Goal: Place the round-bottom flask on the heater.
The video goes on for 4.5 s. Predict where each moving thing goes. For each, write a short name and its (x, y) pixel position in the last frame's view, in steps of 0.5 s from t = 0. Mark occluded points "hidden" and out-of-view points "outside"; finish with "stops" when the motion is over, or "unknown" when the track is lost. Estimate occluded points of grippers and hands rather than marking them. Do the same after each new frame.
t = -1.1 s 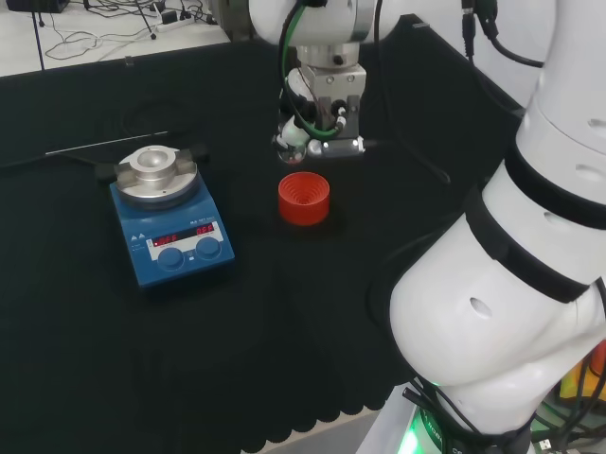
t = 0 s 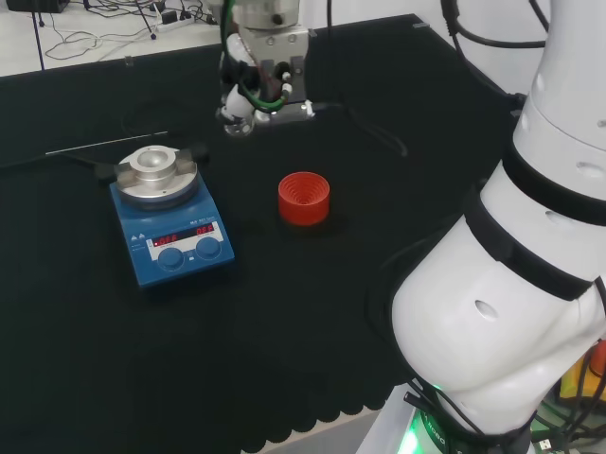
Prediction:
round-bottom glass flask: (238, 121) (213, 128) (186, 135) (165, 142) (155, 148) (154, 151) stops
robot's hand: (238, 109) (212, 116) (181, 122) (160, 127) (148, 131) (146, 137) (143, 138) (150, 138) (151, 141) (145, 135)

